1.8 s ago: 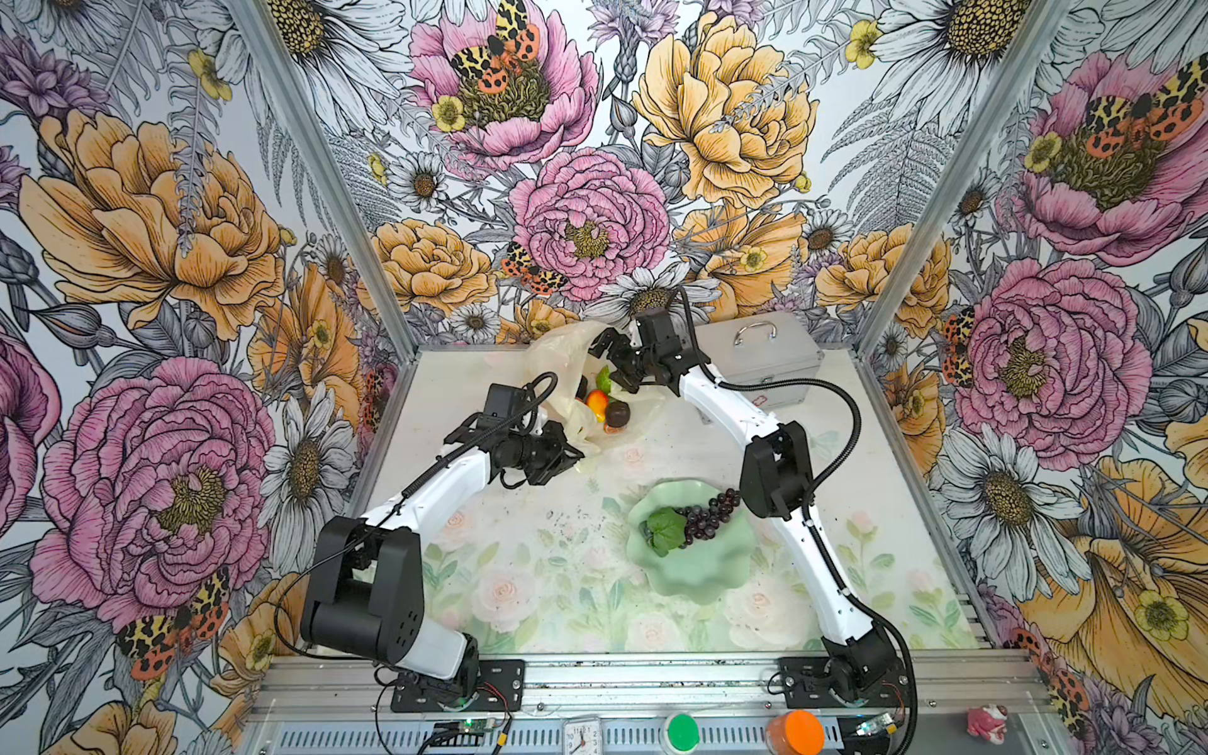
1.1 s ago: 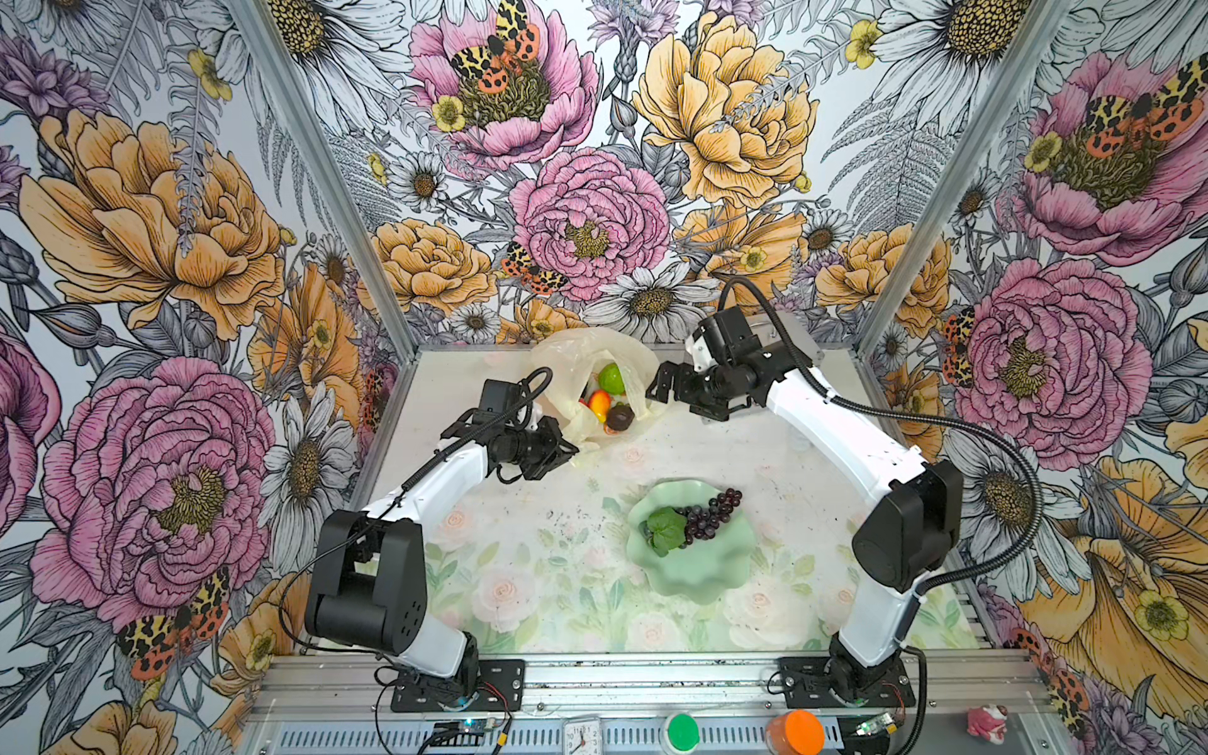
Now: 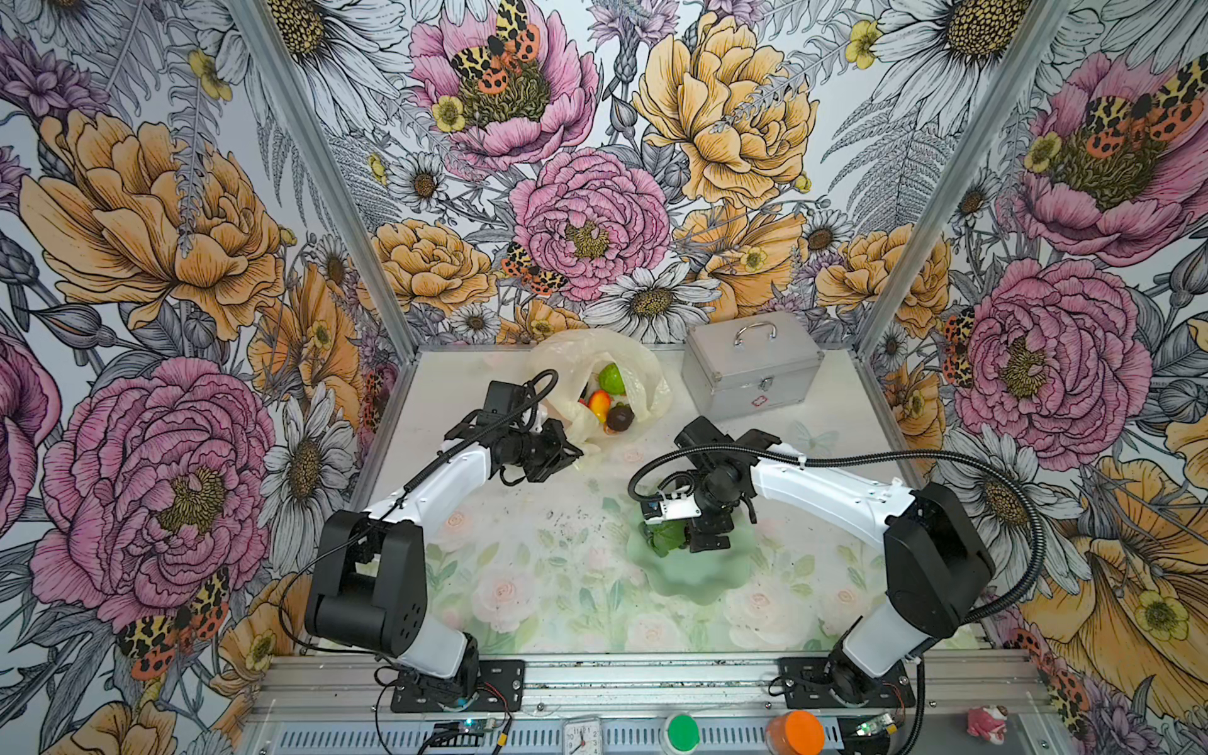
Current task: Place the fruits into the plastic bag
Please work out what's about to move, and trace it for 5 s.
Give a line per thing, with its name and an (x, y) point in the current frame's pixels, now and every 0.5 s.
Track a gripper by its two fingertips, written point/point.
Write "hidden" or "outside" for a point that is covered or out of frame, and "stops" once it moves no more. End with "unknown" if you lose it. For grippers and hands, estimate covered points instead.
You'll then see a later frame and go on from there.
purple grapes with green leaf: (693, 519) (695, 521) (685, 523) (676, 517) (672, 524) (672, 527) (670, 519) (667, 488) (633, 418) (605, 401) (598, 390)
robot's left gripper: (581, 456)/(582, 455) (570, 456)/(571, 455) (568, 459)/(569, 458) (569, 460)/(569, 459) (578, 464)/(579, 463) (582, 465)/(583, 464) (583, 462)/(584, 462) (588, 463)/(589, 463) (582, 459)/(583, 459) (587, 435)/(588, 435) (601, 437)/(602, 437)
robot's right gripper: (693, 550)/(681, 500) (687, 549)/(676, 507) (675, 532)/(673, 514) (665, 517)/(666, 512) (675, 541)/(677, 502) (679, 549)/(678, 508) (673, 520)/(673, 510) (672, 501)/(674, 495) (633, 418)/(638, 415) (595, 410)/(600, 409) (569, 380)/(591, 385)

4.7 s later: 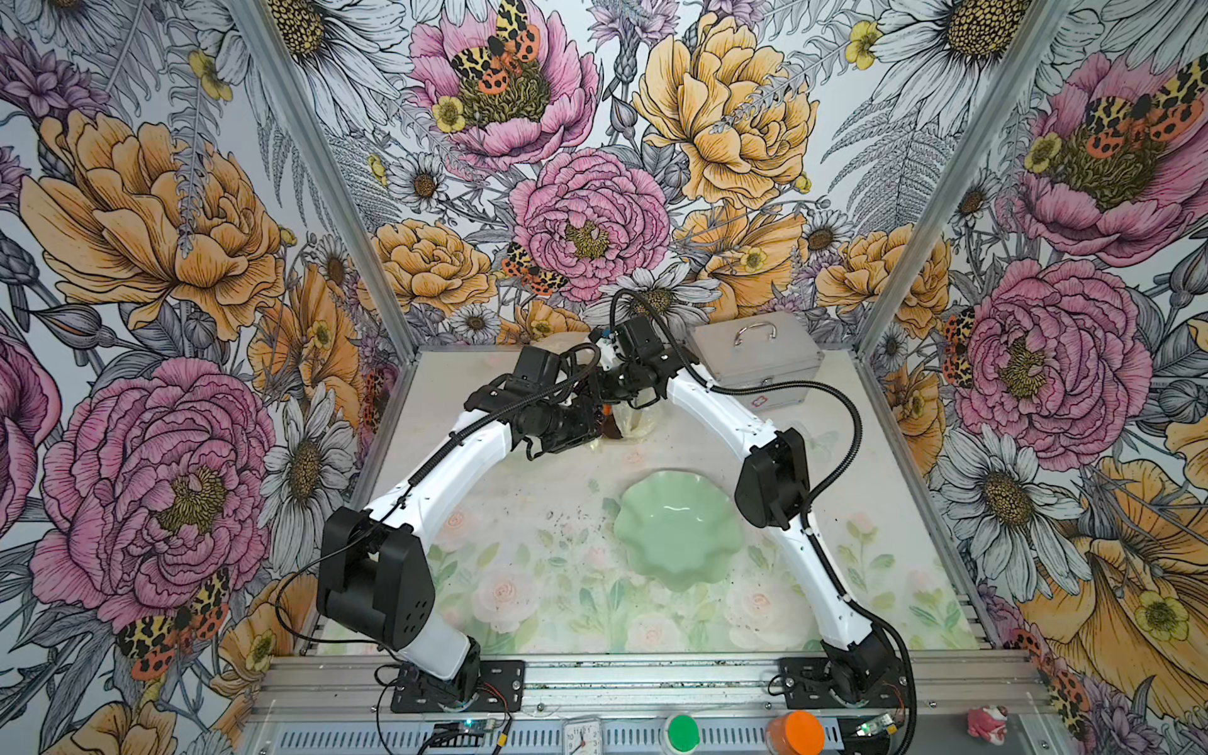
purple grapes with green leaf: (593, 393) (601, 383) (602, 375) (599, 400) (601, 405) (604, 408) stops
orange-yellow mango: (606, 413) (600, 419) (598, 416) (598, 425) (595, 430) (593, 434) (594, 437) (596, 439) stops
robot's left gripper: (600, 433)/(601, 433) (580, 427)/(581, 427) (566, 422)/(567, 421) (562, 433)/(563, 432) (552, 432)/(553, 431) (552, 432)/(553, 431) (556, 432)/(557, 431) (561, 434)/(562, 433) (555, 442)/(570, 428) (551, 463)/(570, 447) (569, 487)/(584, 478)
robot's right gripper: (575, 395)/(582, 396) (569, 366)/(603, 373) (574, 340)/(609, 345) (582, 422)/(611, 392) (579, 378)/(594, 335) (590, 412)/(596, 368) (595, 406)/(601, 362) (592, 394)/(602, 349) (587, 361)/(621, 321) (636, 381)/(681, 364) (637, 430)/(675, 414)

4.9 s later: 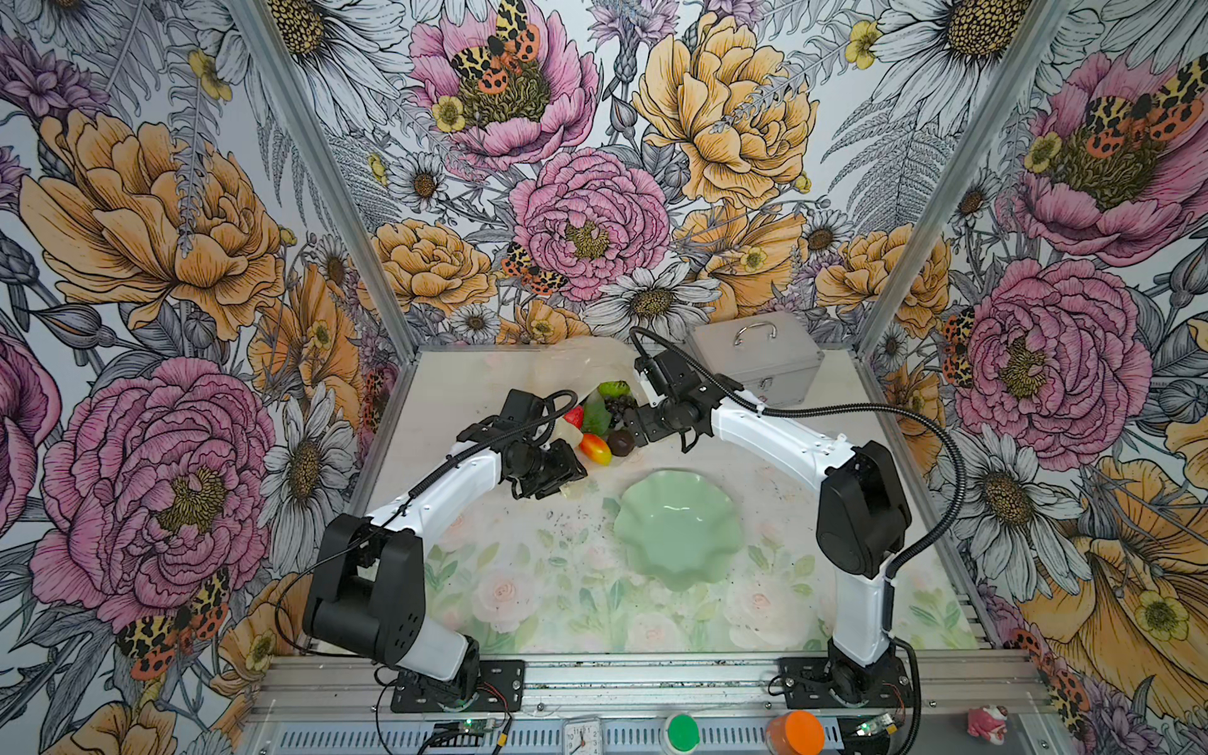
translucent plastic bag: (591, 402) (594, 402) (590, 379) (603, 361) (620, 347) (613, 339) (589, 376) (591, 377) (593, 381) (597, 393) (601, 404)
red apple: (576, 417) (577, 416) (576, 377) hidden hidden hidden (591, 380) (602, 383) hidden hidden hidden
robot's left gripper: (566, 486)/(585, 474) (576, 476)/(577, 476) (549, 423)/(550, 422) (511, 329)/(511, 328) (514, 248)/(515, 247) (551, 296)/(552, 295) (557, 377)/(560, 370) (569, 339)/(574, 330) (567, 337)/(568, 336) (523, 389)/(526, 383) (514, 432)/(527, 412)
robot's right gripper: (634, 428)/(674, 410) (672, 418)/(674, 418) (660, 348)/(661, 347) (645, 256)/(646, 256) (670, 183)/(671, 183) (650, 217)/(651, 217) (647, 299)/(648, 299) (639, 291)/(640, 292) (564, 323)/(565, 323) (556, 380)/(559, 381) (558, 395)/(590, 403)

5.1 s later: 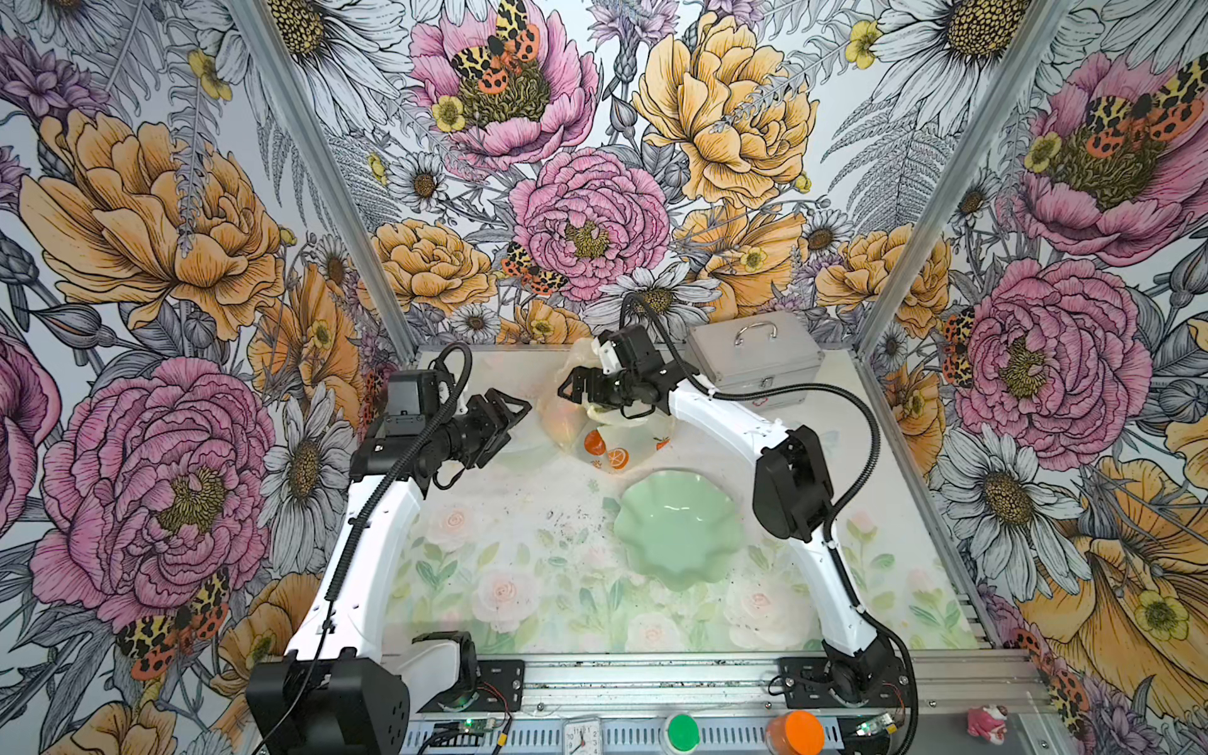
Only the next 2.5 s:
robot's left gripper: (509, 436)/(529, 406) (467, 429)/(507, 400) (435, 461)/(482, 435) (429, 459)/(476, 440) (449, 448)/(495, 439) (449, 444)/(496, 435)
robot's right gripper: (561, 389)/(596, 397) (669, 357)/(711, 357) (798, 435)/(847, 441) (789, 444)/(834, 449) (781, 435)/(827, 437) (783, 437)/(829, 440)

